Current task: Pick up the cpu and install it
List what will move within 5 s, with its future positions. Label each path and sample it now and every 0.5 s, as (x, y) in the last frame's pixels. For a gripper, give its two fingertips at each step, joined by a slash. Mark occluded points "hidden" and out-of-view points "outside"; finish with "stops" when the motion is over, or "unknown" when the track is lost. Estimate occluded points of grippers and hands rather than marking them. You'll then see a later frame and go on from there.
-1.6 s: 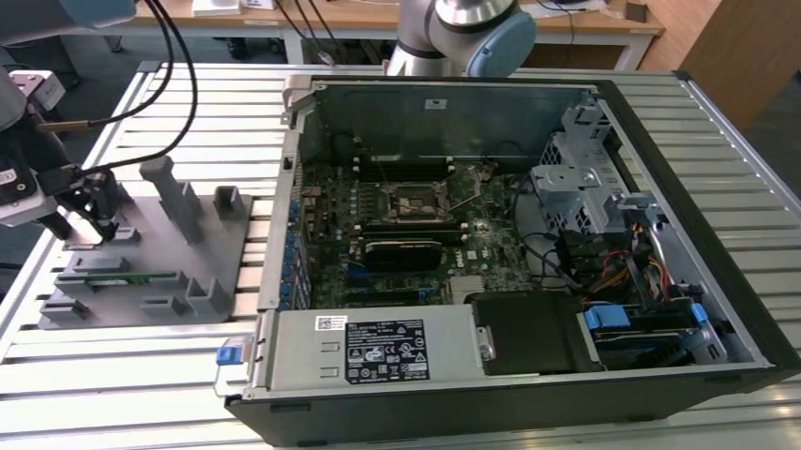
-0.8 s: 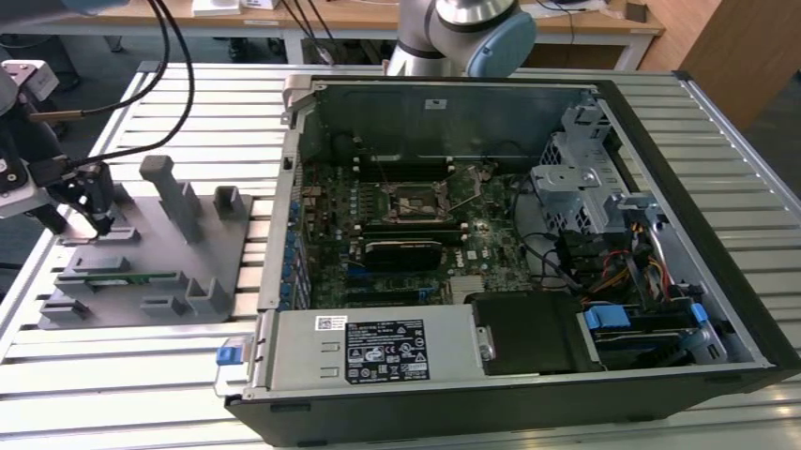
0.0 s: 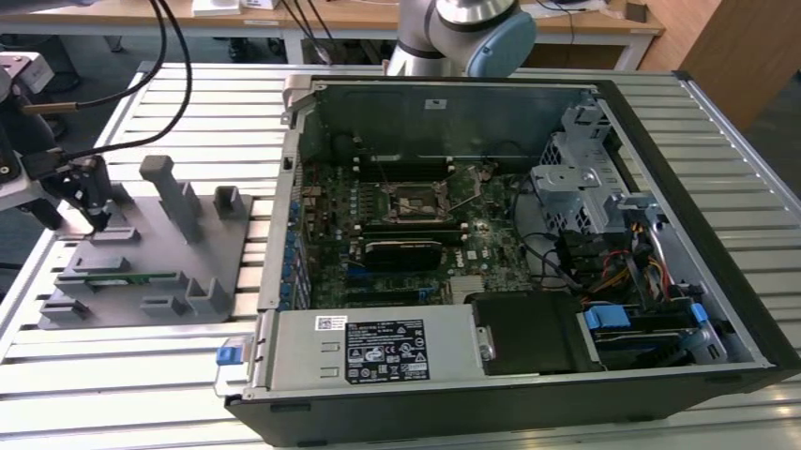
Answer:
square silver CPU: (75, 221) (72, 219) (69, 217) (67, 215) (65, 213) (63, 211) (60, 207) (54, 202) (49, 198) (44, 193) (39, 187)
gripper: (106, 231)/(69, 232) (104, 229)/(66, 230) (103, 227)/(64, 227) (101, 225)/(63, 226) (99, 223)/(61, 223) (97, 221)/(58, 221) (95, 218)/(56, 218) (92, 214)/(52, 214) (88, 209)/(48, 210) (83, 203)/(42, 204) (78, 197)/(36, 198)

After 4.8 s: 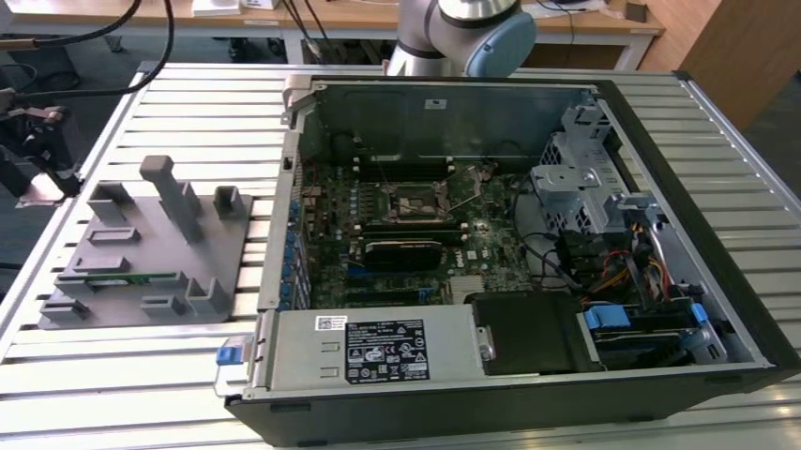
square silver CPU: (41, 190) (36, 184) (30, 178) (25, 171) (20, 165) (12, 157) (4, 148) (1, 139) hidden hidden hidden
gripper: (80, 199)/(39, 200) (76, 194)/(33, 194) (71, 188)/(28, 188) (66, 182)/(23, 182) (62, 177)/(18, 177) (56, 169)/(10, 170) (47, 159)/(1, 160) (38, 149)/outside (30, 139)/outside (24, 131)/outside (24, 130)/outside

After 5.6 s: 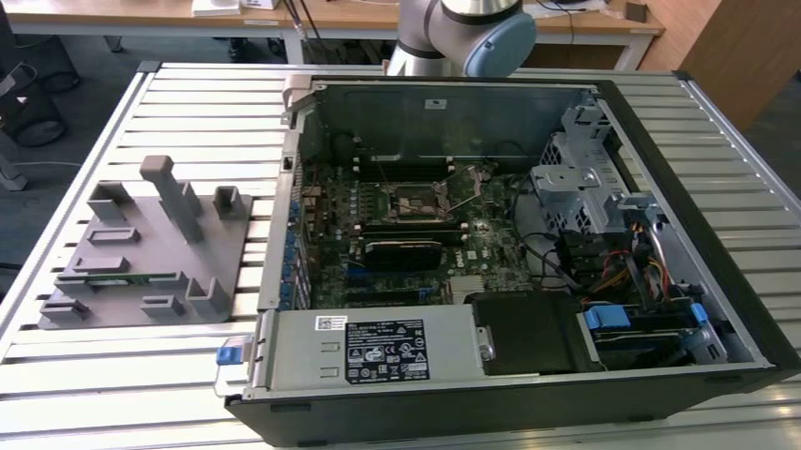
gripper: (28, 130)/outside (32, 130)/outside (35, 130)/outside (37, 130)/outside (39, 130)/outside (41, 130)/outside (42, 130)/outside (46, 130)/outside (50, 130)/(0, 130) (54, 130)/(4, 130) (58, 130)/(8, 130)

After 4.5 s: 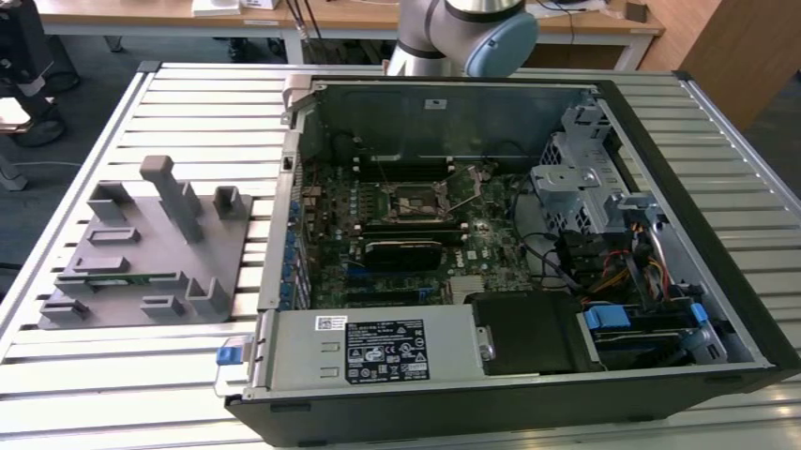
square silver CPU: (9, 115) (13, 115) (17, 115) (23, 115) (31, 115) (39, 115) (50, 115) (65, 115) (80, 115) (91, 115) (98, 115)
gripper: (54, 130)/(4, 130) (58, 130)/(8, 130) (62, 130)/(13, 130) (66, 130)/(17, 130) (73, 130)/(24, 130) (83, 130)/(34, 130) (97, 130)/(48, 130) (111, 130)/(63, 130) (125, 130)/(77, 130) (135, 129)/(86, 129) (139, 129)/(91, 129)

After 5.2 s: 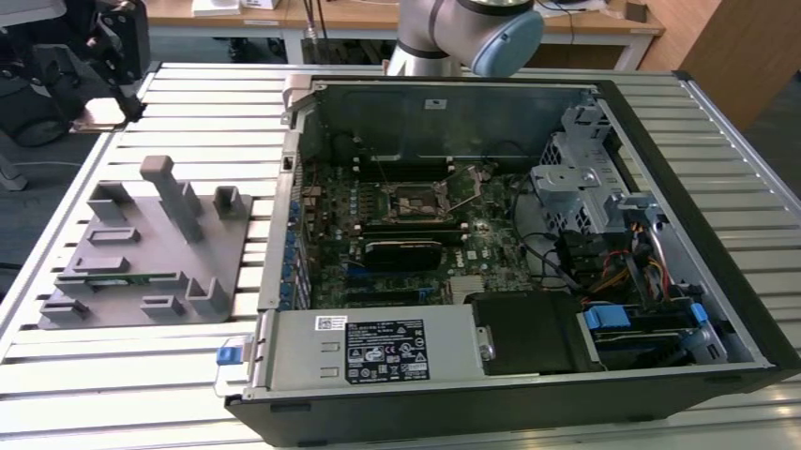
square silver CPU: (100, 115) (109, 114) (118, 114) (126, 114) (133, 114) (141, 114) (149, 114) (158, 114) (167, 114) (175, 114) (183, 114)
gripper: (141, 129)/(93, 129) (149, 129)/(101, 129) (157, 129)/(110, 129) (166, 129)/(119, 129) (173, 129)/(126, 129) (179, 129)/(132, 129) (188, 129)/(140, 129) (195, 129)/(148, 129) (203, 129)/(156, 129) (210, 129)/(163, 129) (217, 129)/(170, 129)

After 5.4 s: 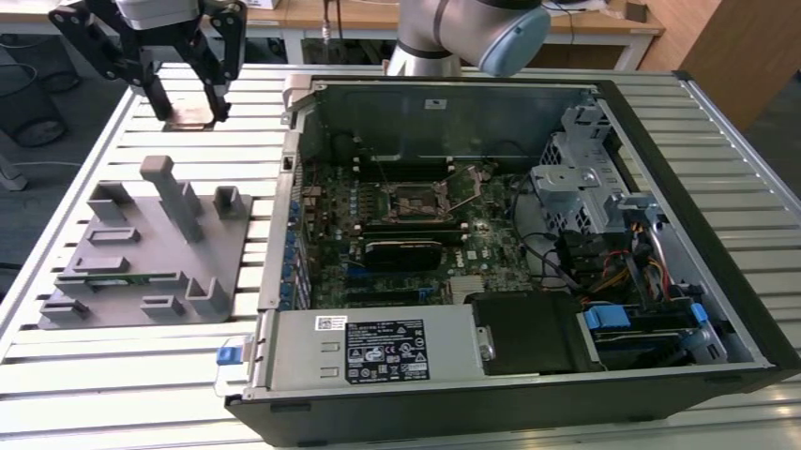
square silver CPU: (190, 114) (198, 114) (206, 114) (214, 114) (222, 114) (232, 114) (247, 113) (273, 112) (296, 111) (315, 109) (335, 108)
gripper: (224, 129)/(177, 129) (232, 129)/(185, 129) (239, 129)/(193, 129) (246, 129)/(200, 129) (254, 128)/(208, 128) (264, 128)/(218, 128) (278, 128)/(232, 128) (300, 126)/(255, 126) (323, 124)/(279, 124) (342, 122)/(298, 122) (361, 122)/(318, 122)

